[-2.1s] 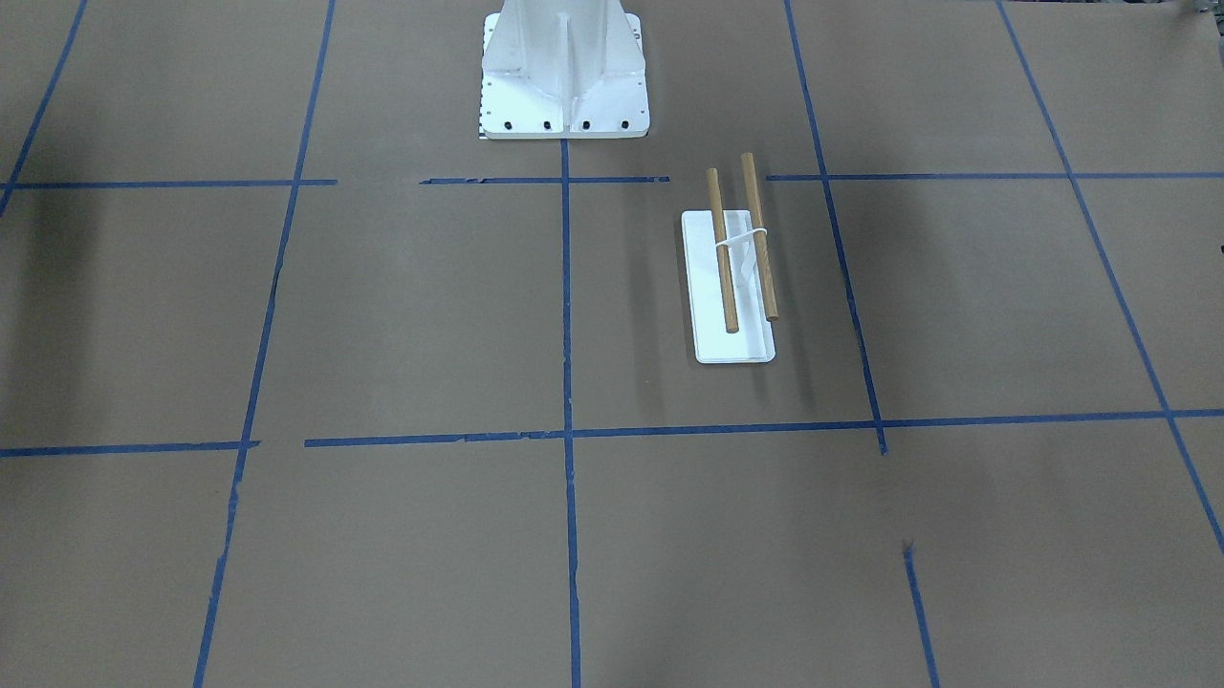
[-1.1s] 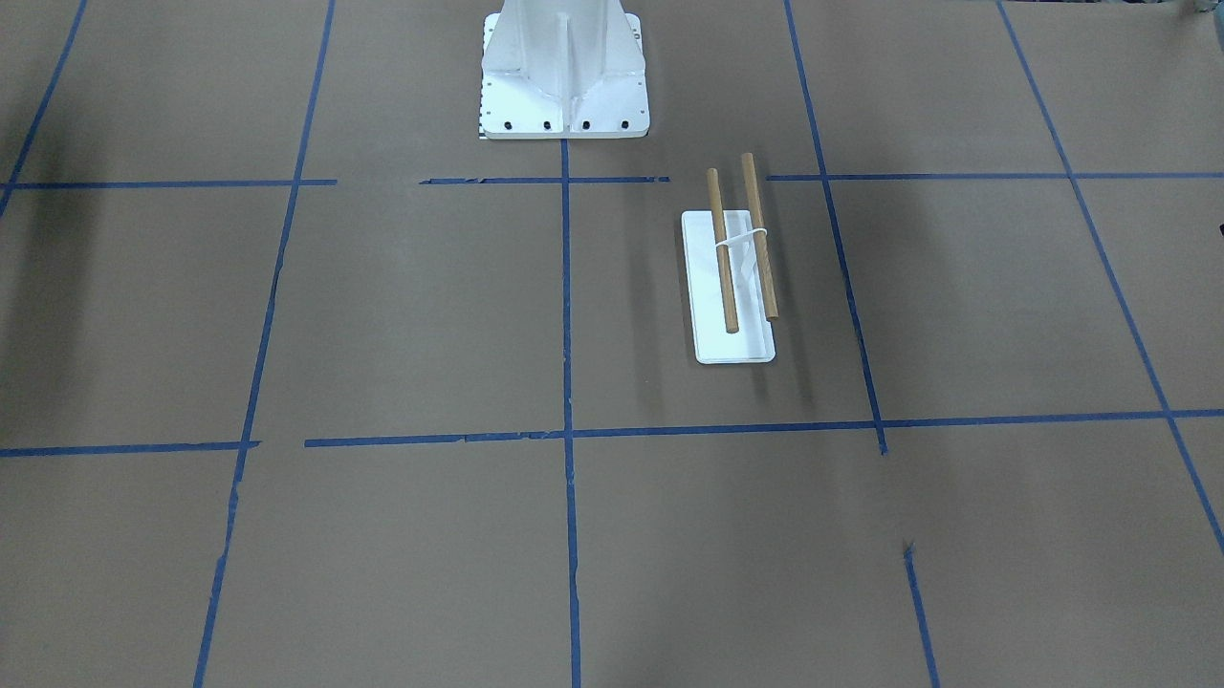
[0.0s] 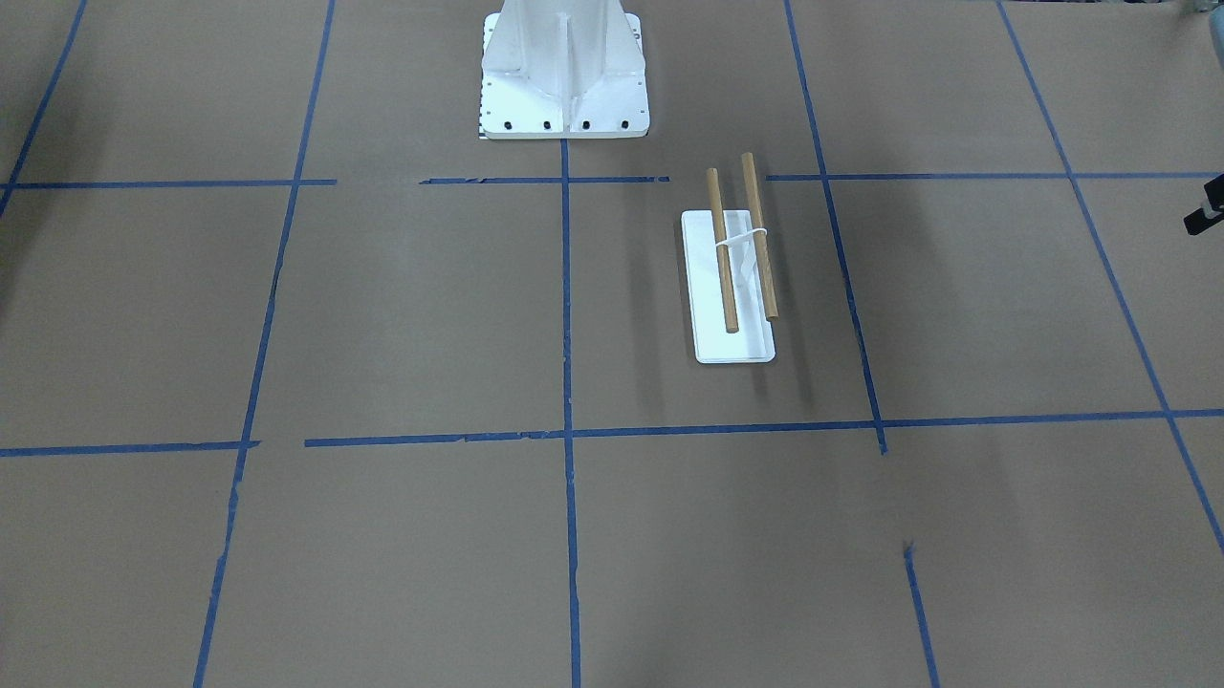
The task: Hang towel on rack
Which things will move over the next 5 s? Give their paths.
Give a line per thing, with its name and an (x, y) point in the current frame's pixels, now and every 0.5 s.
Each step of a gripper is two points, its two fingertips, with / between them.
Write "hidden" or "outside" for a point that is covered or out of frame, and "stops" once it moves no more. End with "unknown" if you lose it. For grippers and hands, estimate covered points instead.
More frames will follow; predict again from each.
purple towel: hidden hidden hidden hidden hidden hidden hidden hidden (157, 312) (341, 282) (526, 253)
robot's left gripper: outside/(1191, 231) outside/(1183, 227) outside/(1181, 225) outside/(1181, 225) outside/(1183, 224) outside/(1183, 222) outside/(1184, 224) outside/(1186, 240) (1168, 266)/(1110, 251) (943, 263)/(892, 264) (776, 230)/(726, 246)
robot's right gripper: outside outside outside outside outside outside outside outside (216, 172)/(216, 172) (463, 130)/(463, 130) (551, 123)/(550, 123)

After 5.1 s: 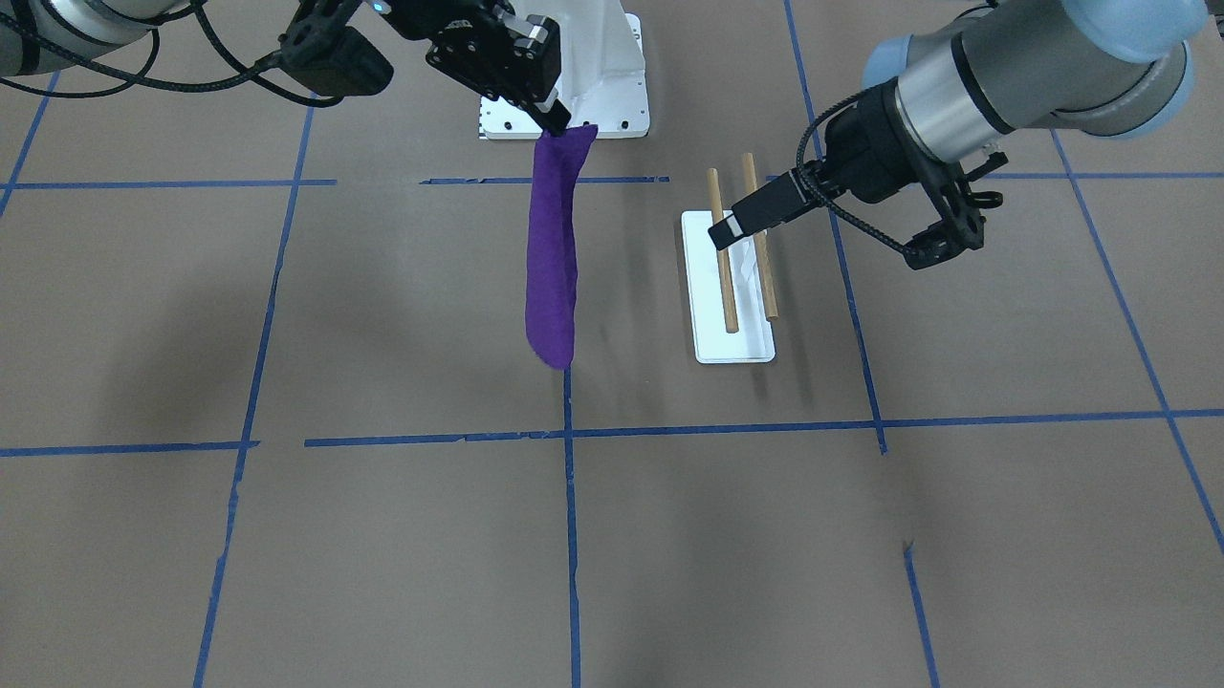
purple towel: (553, 248) (572, 250) (592, 252) (612, 254) (610, 251) (607, 248) (609, 243) (619, 237) (637, 233) (674, 234) (710, 236)
robot's left gripper: (762, 226)/(712, 243) (704, 201)/(651, 224) (666, 179)/(610, 201) (646, 167)/(591, 188) (620, 169)/(592, 180) (605, 172)/(603, 173) (606, 170)/(603, 171) (607, 170)/(605, 171) (642, 164)/(640, 165) (714, 139)/(712, 138) (794, 154)/(793, 152)
robot's right gripper: (559, 126)/(559, 126) (612, 132)/(612, 132) (639, 124)/(638, 124) (643, 121)/(642, 121) (643, 121)/(642, 121) (643, 116)/(642, 116) (650, 99)/(627, 107) (640, 57)/(563, 91) (566, 31)/(495, 67) (479, 74)/(413, 101) (461, 93)/(396, 116)

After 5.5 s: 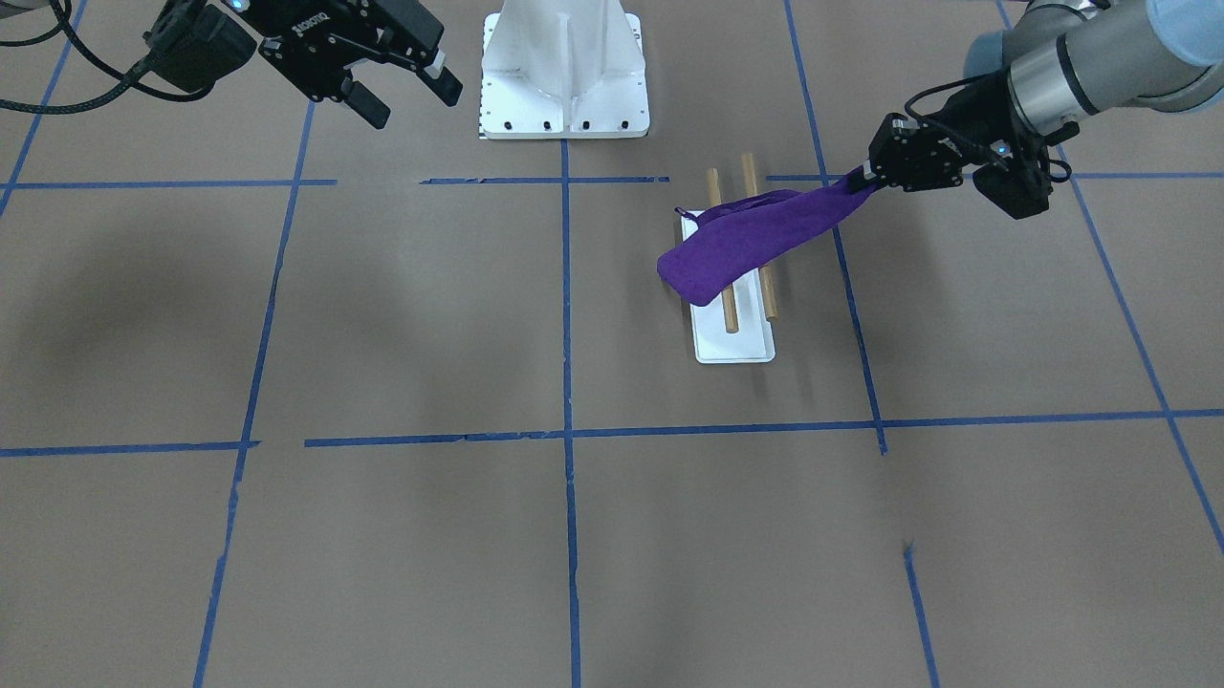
robot's left gripper: (846, 192)/(843, 190) (884, 224)/(847, 205) (927, 256)/(878, 237) (1089, 289)/(1029, 262) outside/(1209, 253) outside outside stops
robot's right gripper: (455, 99)/(390, 122) (426, 112)/(363, 132) (286, 185)/(226, 194) (114, 268)/(46, 270) outside outside outside outside outside outside outside

